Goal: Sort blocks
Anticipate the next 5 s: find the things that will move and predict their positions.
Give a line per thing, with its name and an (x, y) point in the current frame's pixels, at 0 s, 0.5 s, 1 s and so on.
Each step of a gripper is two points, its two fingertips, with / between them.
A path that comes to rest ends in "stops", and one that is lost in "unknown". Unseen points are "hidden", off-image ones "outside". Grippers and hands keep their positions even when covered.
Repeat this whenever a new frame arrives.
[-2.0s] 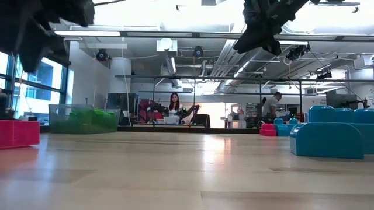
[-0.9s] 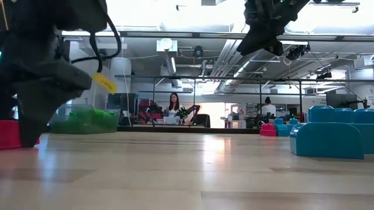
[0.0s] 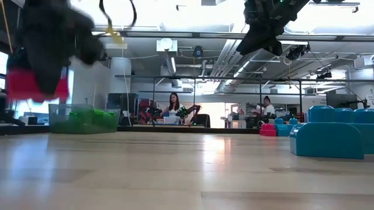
pink studded block: (268, 130) (268, 130) (268, 130) (268, 130) (268, 130) (265, 130) (256, 131) (235, 132) (227, 133) stops
robot's left gripper: (35, 106)/(43, 101) outside outside (43, 53)/(45, 18) (176, 75)/(181, 68) (182, 71)/(182, 71) (181, 73)/(181, 73) (167, 81)/(167, 81) (181, 78)/(182, 77) (235, 104)/(232, 102) (237, 126)/(232, 126)
robot's right gripper: (240, 55)/(240, 55) (239, 56)/(239, 56) (239, 57)/(239, 57) (250, 71)/(250, 71) (264, 108)/(264, 108) (271, 123)/(271, 123) (258, 125)/(258, 125) (230, 122)/(230, 122) (248, 77)/(248, 77) (268, 58)/(268, 58) (268, 58)/(268, 58)

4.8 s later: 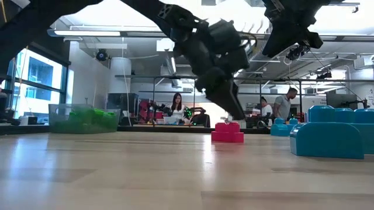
pink studded block: (227, 133) (227, 133) (221, 133) (151, 72) (20, 5) hidden hidden hidden hidden hidden hidden
robot's left gripper: (245, 116)/(242, 116) (233, 136)/(227, 137) (221, 146)/(219, 146) (153, 91)/(150, 86) (9, 6)/outside outside outside (117, 67)/(122, 51) (167, 97)/(173, 78) stops
robot's right gripper: (268, 58)/(268, 58) (270, 59)/(270, 59) (272, 60)/(272, 60) (263, 59)/(263, 59) (239, 50)/(239, 50) (240, 54)/(240, 54) (240, 53)/(240, 53) (282, 59)/(282, 59) (305, 76)/(308, 85) (306, 106)/(304, 111) (302, 107)/(302, 108)

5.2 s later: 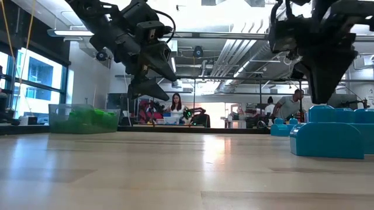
blue single-stud block: (313, 131) (306, 131) (295, 131) (295, 131) (295, 131) (294, 119) (291, 84) hidden hidden hidden hidden
robot's left gripper: (168, 99)/(175, 81) (168, 99)/(175, 82) (166, 101)/(173, 84) (162, 104)/(170, 87) (163, 103)/(171, 86) (173, 16)/outside (168, 0)/outside (180, 23)/(181, 5) (178, 16)/outside (175, 23)/(177, 4) (175, 24)/(177, 6)
robot's right gripper: (313, 107)/(313, 107) (306, 116)/(306, 116) (279, 94)/(279, 94) (288, 100)/(283, 105) (295, 136)/(283, 133) (288, 131)/(287, 131) (327, 50)/(327, 51) outside outside outside/(356, 120) (368, 144)/(350, 142)

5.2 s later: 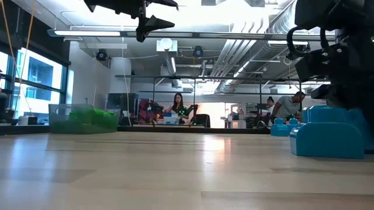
long blue block: (341, 130) (334, 59) hidden hidden hidden hidden hidden hidden hidden hidden hidden
blue rounded block: (326, 135) (333, 136) (333, 136) (333, 136) (333, 136) (331, 136) (326, 136) (313, 127) (307, 129) stops
robot's left gripper: (175, 25)/(177, 6) (175, 24)/(177, 7) (173, 30)/(177, 16) (173, 32)/(176, 17) (173, 32)/(176, 18) (172, 34)/(176, 20) (170, 38)/(175, 24) (170, 38)/(174, 25) stops
robot's right gripper: (364, 143)/(355, 143) (348, 72)/(346, 73) outside outside outside/(368, 54) (319, 124)/(296, 127) (324, 161)/(304, 156) (307, 104)/(302, 103) outside (301, 84)/(309, 88) (301, 122)/(312, 126)

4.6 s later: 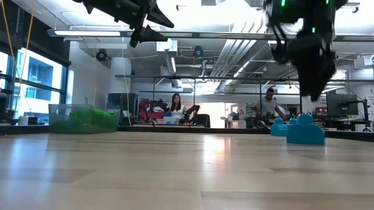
small blue block: (279, 128) (279, 128) (279, 128) (279, 128) (279, 128) (279, 128) (279, 128) (279, 128) (279, 128) (277, 128) (274, 122)
robot's left gripper: (168, 40)/(174, 27) (168, 40)/(174, 27) (168, 40)/(174, 27) (168, 41)/(174, 29) (169, 50)/(176, 38) (171, 54)/(178, 43) (171, 54)/(177, 42) (174, 50)/(180, 35) (176, 45)/(182, 28) stops
robot's right gripper: (304, 97)/(313, 101) (301, 125)/(312, 127) (309, 143)/(317, 141) (309, 116)/(310, 116) outside outside outside (268, 91)/(281, 91) (271, 117)/(284, 116) (271, 130)/(285, 129) (279, 128)/(279, 127)

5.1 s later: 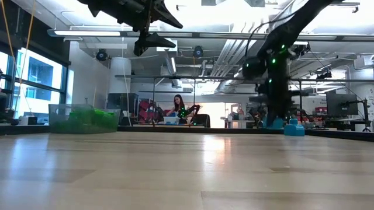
small blue block: (273, 121) (268, 51) hidden hidden hidden hidden hidden hidden hidden hidden hidden
robot's left gripper: (176, 46)/(182, 28) (177, 46)/(183, 31) (188, 47)/(194, 33) (191, 53)/(196, 38) (192, 51)/(196, 34) (191, 45)/(194, 24) (191, 45)/(195, 24) (191, 47)/(196, 26) (191, 47)/(196, 27) (190, 50)/(194, 29) (190, 50)/(194, 29)
robot's right gripper: (279, 123)/(280, 123) (274, 60)/(275, 60) outside outside outside (289, 67)/(302, 75) (291, 93)/(307, 92) (277, 104)/(292, 106) (284, 114)/(300, 115) (286, 125)/(302, 125) (292, 128)/(299, 127)

